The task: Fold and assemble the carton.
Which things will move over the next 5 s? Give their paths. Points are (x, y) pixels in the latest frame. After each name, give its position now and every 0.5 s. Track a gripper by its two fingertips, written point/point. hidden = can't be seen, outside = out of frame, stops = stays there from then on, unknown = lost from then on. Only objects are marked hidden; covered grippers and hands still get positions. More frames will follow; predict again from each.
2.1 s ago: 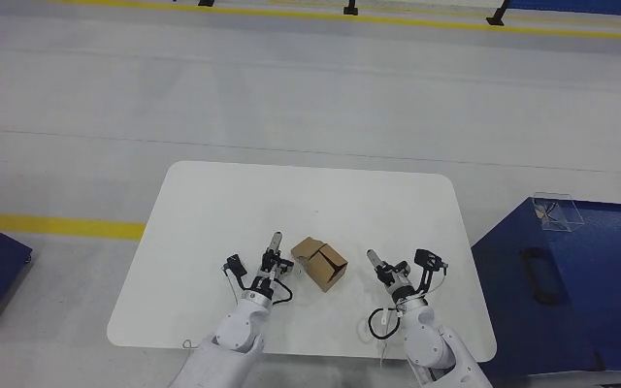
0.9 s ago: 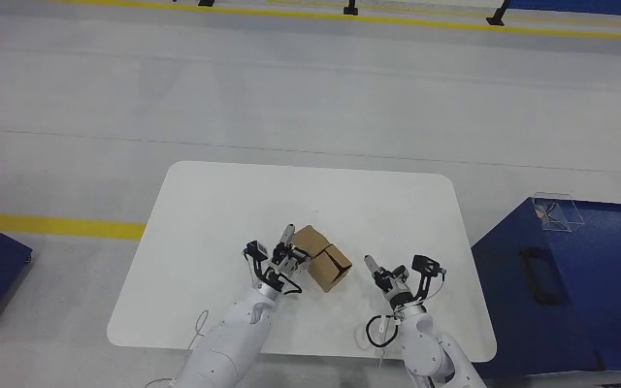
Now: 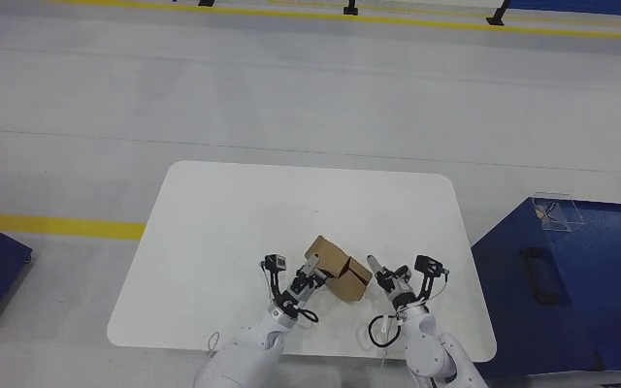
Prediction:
small brown cardboard carton: (342, 271) (335, 279) (329, 278) (324, 276) (320, 275) (321, 277) (324, 280) (326, 281) (327, 281) (334, 287) (338, 289)
robot's left gripper: (331, 263)/(314, 256) (327, 264)/(313, 264) (312, 261)/(300, 262) (308, 262)/(297, 263) (307, 261)/(296, 259) (305, 265)/(296, 268) (310, 274)/(306, 276) (302, 272)/(295, 269) (299, 264)/(292, 262) (309, 270)/(304, 277) (318, 277)/(315, 286)
robot's right gripper: (368, 256)/(399, 270) (369, 257)/(400, 270) (364, 257)/(396, 270) (358, 257)/(391, 269) (356, 264)/(394, 271) (353, 265)/(391, 271) (351, 265)/(388, 270) (349, 266)/(386, 271) (348, 268)/(386, 272) (350, 269)/(387, 274) (366, 262)/(404, 270)

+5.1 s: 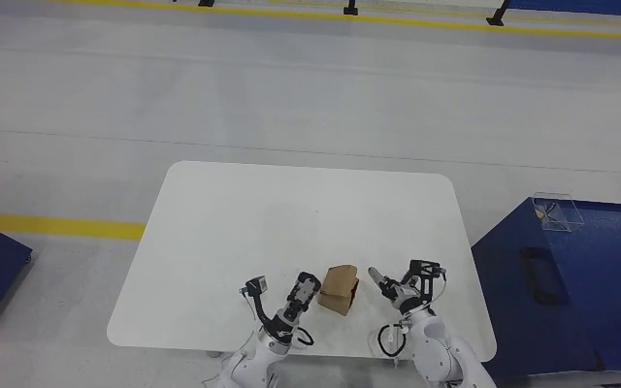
small brown cardboard carton: (339, 289) (339, 289) (330, 285) stops
robot's left gripper: (314, 274)/(310, 282) (310, 268)/(300, 268) (310, 268)/(300, 268) (301, 261)/(292, 257) (293, 271)/(300, 250) (288, 298)/(310, 267) (292, 305)/(317, 282) (293, 286)/(320, 274) (300, 290)/(330, 278) (307, 293)/(337, 283) (300, 290)/(333, 281)
robot's right gripper: (368, 269)/(408, 274) (356, 290)/(397, 287) (342, 276)/(383, 275) (356, 264)/(391, 270) (363, 261)/(395, 270) (359, 263)/(394, 271) (360, 264)/(394, 272) (363, 264)/(398, 273) (359, 267)/(395, 274) stops

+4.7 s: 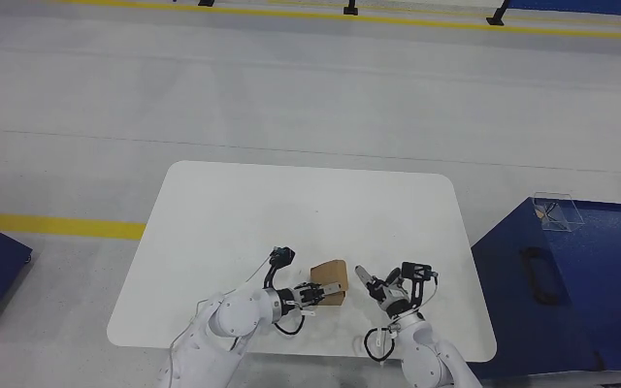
robot's left gripper: (310, 293)/(340, 286) (299, 290)/(331, 280) (293, 281)/(321, 269) (302, 285)/(326, 275) (308, 288)/(332, 279) (307, 286)/(331, 277) (305, 286)/(328, 276) (308, 286)/(329, 278) stops
robot's right gripper: (356, 268)/(393, 272) (355, 267)/(392, 272) (347, 271)/(384, 275) (345, 268)/(385, 274) (344, 267)/(385, 273) (347, 262)/(388, 269) (343, 266)/(385, 271) (344, 262)/(385, 270) (340, 265)/(383, 272) stops

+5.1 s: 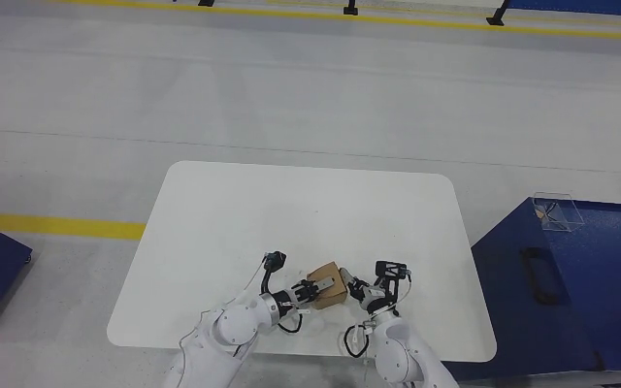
robot's left gripper: (310, 289)/(332, 279) (310, 288)/(333, 279) (311, 288)/(335, 279) (311, 287)/(334, 278) (311, 289)/(335, 279) (310, 289)/(335, 279) (308, 286)/(335, 277) (304, 281)/(333, 280) (304, 281)/(333, 280) (304, 281)/(333, 280) (308, 265)/(344, 304)
robot's right gripper: (339, 269)/(381, 275) (338, 270)/(380, 275) (342, 265)/(383, 272) (340, 266)/(381, 271) (344, 263)/(384, 270) (348, 264)/(383, 272) (341, 272)/(380, 277) (342, 269)/(381, 276) (397, 241)/(435, 254) (404, 238)/(442, 252) (404, 238)/(442, 252)

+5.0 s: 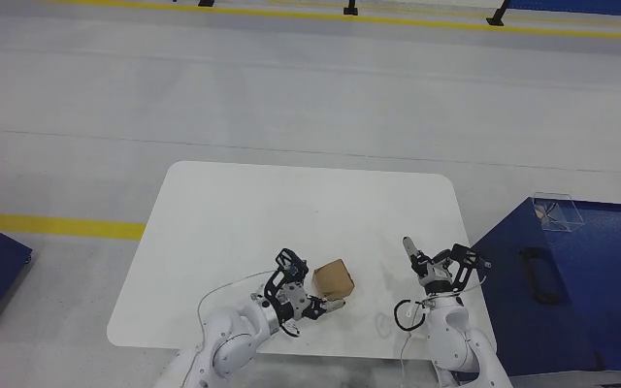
small brown cardboard carton: (333, 281) (333, 281) (335, 280) (333, 277) (318, 279) (302, 286) hidden hidden (321, 272) stops
robot's left gripper: (308, 265)/(344, 304) (298, 263)/(332, 307) (311, 257)/(335, 305) (326, 265)/(337, 289) (306, 265)/(317, 292) (293, 270)/(312, 291) (308, 243)/(343, 280) (323, 225)/(354, 263) (327, 261)/(327, 262) (328, 269)/(329, 270) (332, 272)/(332, 272)

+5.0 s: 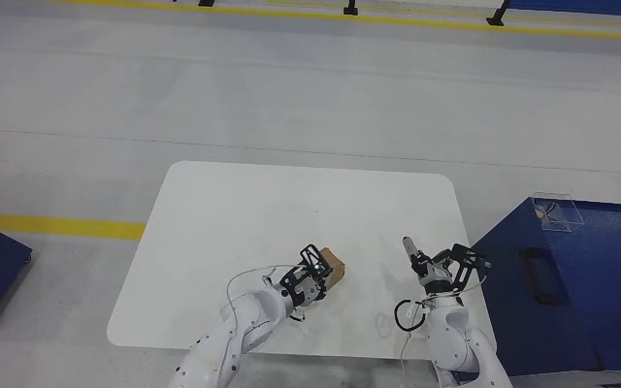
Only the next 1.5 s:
robot's left gripper: (332, 272)/(332, 272) (333, 268)/(333, 268) (332, 256)/(334, 258) (309, 238)/(348, 285)

